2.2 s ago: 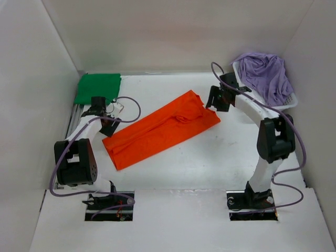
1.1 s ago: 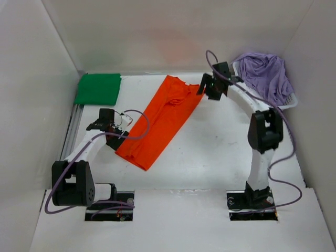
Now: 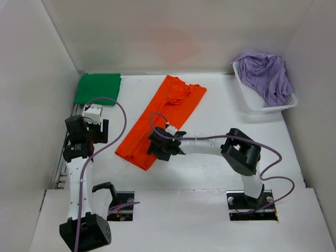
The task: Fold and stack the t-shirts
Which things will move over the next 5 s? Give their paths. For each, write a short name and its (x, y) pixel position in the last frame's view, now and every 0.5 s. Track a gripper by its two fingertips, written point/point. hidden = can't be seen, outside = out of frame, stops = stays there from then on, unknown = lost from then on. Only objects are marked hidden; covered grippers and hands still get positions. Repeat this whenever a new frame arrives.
orange t-shirt: (162, 121) (163, 124) (176, 128) (176, 129) (176, 130) (177, 131) (177, 132) (177, 132) (179, 125) (180, 115) (181, 111)
robot's left gripper: (89, 130)/(105, 132) (103, 127)/(117, 134) (144, 150)/(142, 166) (149, 166)/(142, 178) (149, 168)/(147, 171) (154, 164)/(147, 175) (154, 167)/(148, 174) (148, 173)/(144, 177) (155, 155)/(155, 156) (161, 119)/(161, 120) (161, 115)/(161, 116)
robot's right gripper: (149, 153)/(158, 157) (158, 160)/(158, 160) (185, 163)/(188, 165) (182, 169)/(188, 171) (183, 174)/(183, 174) (187, 176)/(192, 178) (185, 178)/(190, 180) (186, 181)/(186, 181) (191, 167)/(191, 167) (201, 123)/(201, 123) (198, 112)/(198, 112)

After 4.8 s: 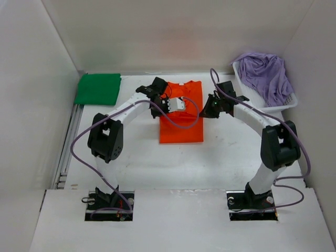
orange t-shirt: (181, 112) (181, 111) (181, 110) (181, 110) (181, 110) (181, 114) (181, 130) (180, 154) (181, 147) (177, 138) (176, 138)
robot's left gripper: (161, 115)/(161, 116) (158, 108)/(160, 112) (153, 95)/(157, 106) (162, 135)/(161, 148) (165, 133)/(165, 140) (164, 136)/(164, 137) (154, 159)/(154, 161) (158, 143)/(159, 145) (165, 127)/(166, 129) (157, 120)/(159, 123) (154, 106)/(162, 113)
robot's right gripper: (199, 115)/(199, 115) (200, 107)/(201, 107) (202, 104)/(205, 105) (197, 134)/(205, 137) (197, 136)/(203, 139) (201, 140)/(201, 140) (191, 169)/(191, 169) (200, 159)/(200, 159) (205, 139)/(205, 139) (203, 121)/(206, 123) (193, 125)/(193, 125)

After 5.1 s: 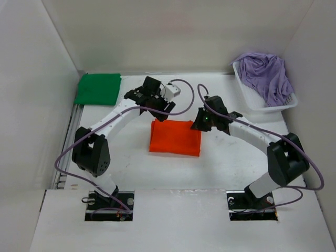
orange t-shirt: (176, 138) (176, 138) (176, 138) (177, 138) (171, 134) (146, 117) (119, 92) (108, 87) (101, 88) stops
robot's left gripper: (160, 111)/(167, 118) (153, 127)/(160, 132) (147, 126)/(158, 133) (150, 136)/(160, 138) (156, 137)/(157, 137) (131, 100)/(133, 100) (109, 80)/(110, 81) (81, 79)/(83, 80) (77, 85)/(82, 86) (70, 77)/(84, 80) (108, 91)/(121, 96)
robot's right gripper: (192, 127)/(192, 127) (193, 135)/(193, 135) (195, 131)/(203, 134) (196, 139)/(204, 142) (198, 138)/(206, 141) (208, 131)/(216, 135) (209, 133)/(217, 137) (211, 137)/(219, 140) (207, 137)/(216, 141) (224, 87)/(238, 93) (271, 85)/(286, 94)

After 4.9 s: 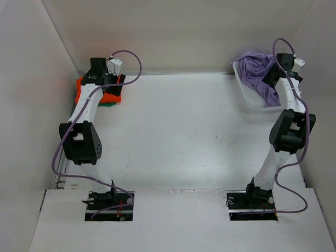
purple t-shirt: (265, 77) (265, 77) (264, 77) (247, 65) (211, 105) (196, 158) (197, 158) (197, 156) (184, 148) (173, 140) (173, 140)
robot's left gripper: (106, 87)/(119, 92) (114, 99)/(126, 103) (113, 99)/(125, 103) (103, 91)/(116, 95) (91, 89)/(106, 92) (118, 108)/(131, 114) (168, 159)/(170, 171) (172, 175)/(172, 177) (136, 125)/(143, 134) (121, 136)/(129, 146) (123, 148)/(125, 151)
robot's right gripper: (271, 83)/(285, 93) (268, 88)/(280, 93) (273, 92)/(273, 92) (270, 35)/(270, 35) (239, 33)/(239, 33) (215, 109)/(226, 111) (214, 144)/(226, 148) (219, 155)/(219, 155) (222, 144)/(224, 145) (210, 148)/(220, 151) (210, 159)/(210, 159)

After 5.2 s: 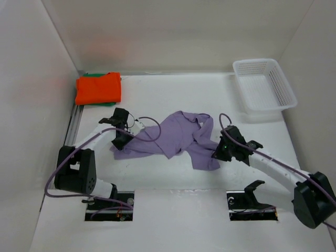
purple t-shirt: (173, 139) (173, 137) (168, 128) (170, 128) (170, 129) (170, 129) (171, 97) (173, 109) (169, 122) (170, 82) (172, 100)
robot's left gripper: (120, 147)/(122, 148) (117, 122)/(119, 123) (103, 108)/(106, 108) (113, 130)/(121, 132) (114, 129)/(123, 130) (122, 129)/(123, 129) (103, 53)/(105, 54) (113, 135)/(115, 135) (109, 126)/(111, 126) (89, 53)/(92, 54) (114, 142)/(116, 142)
robot's right gripper: (213, 156)/(213, 156) (220, 155)/(220, 155) (217, 138)/(217, 138) (215, 141)/(215, 141) (216, 144)/(216, 144) (215, 140)/(215, 140) (237, 53)/(237, 53) (218, 154)/(218, 154) (214, 140)/(214, 140) (240, 57)/(240, 57) (213, 162)/(216, 164)

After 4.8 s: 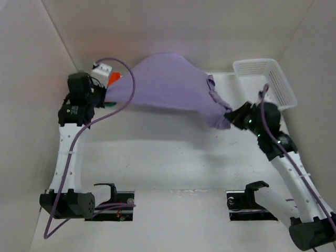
purple t-shirt: (171, 88) (173, 112) (175, 132) (175, 132) (175, 132) (175, 132) (175, 132) (176, 132) stops
robot's left gripper: (101, 94)/(103, 95) (114, 149)/(115, 150) (112, 148)/(113, 148) (110, 148)/(112, 149) stops
robot's right gripper: (225, 113)/(225, 113) (215, 158)/(219, 162) (214, 152)/(222, 153) (212, 153)/(218, 153) (214, 148)/(214, 148) (215, 147)/(216, 147) (214, 151)/(215, 151) (225, 149)/(225, 149) (251, 149)/(251, 149) (233, 155)/(239, 161) (217, 184)/(225, 186)

